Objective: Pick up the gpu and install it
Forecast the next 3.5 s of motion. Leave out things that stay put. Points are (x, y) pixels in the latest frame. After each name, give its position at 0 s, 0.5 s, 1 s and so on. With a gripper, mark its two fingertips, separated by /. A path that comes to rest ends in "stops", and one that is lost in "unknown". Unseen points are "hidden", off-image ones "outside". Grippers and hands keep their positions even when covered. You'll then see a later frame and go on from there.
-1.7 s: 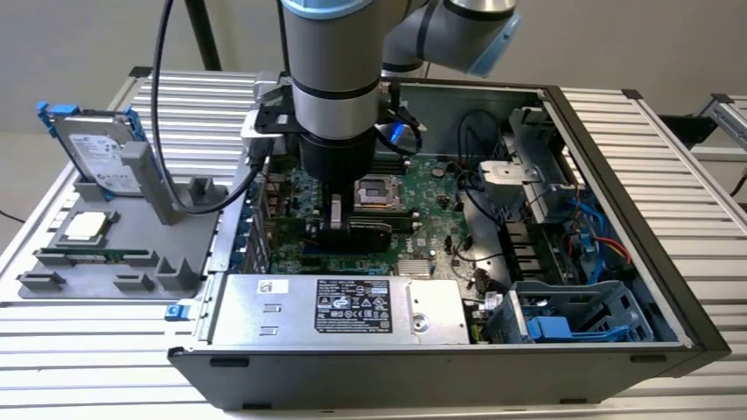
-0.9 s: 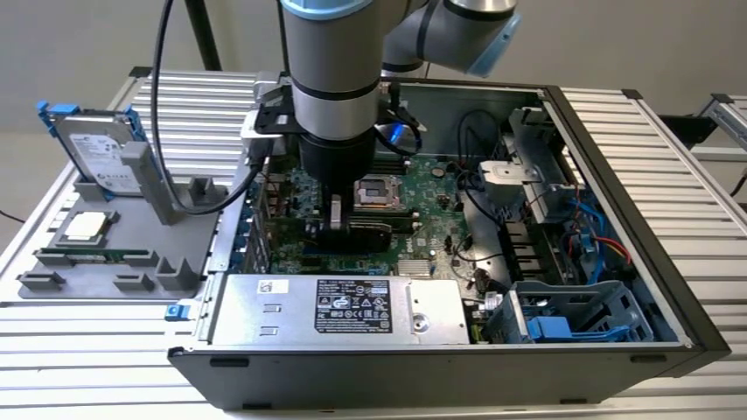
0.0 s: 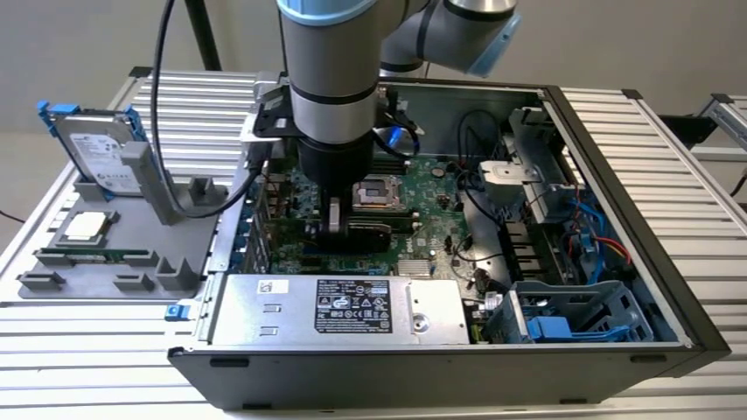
robot gripper: (334, 241)/(335, 232) (334, 243)/(335, 233) (334, 244)/(335, 234) (334, 245)/(335, 234) (334, 246)/(335, 232) (334, 246)/(335, 226) (334, 237)/(335, 214) (334, 229)/(335, 202)

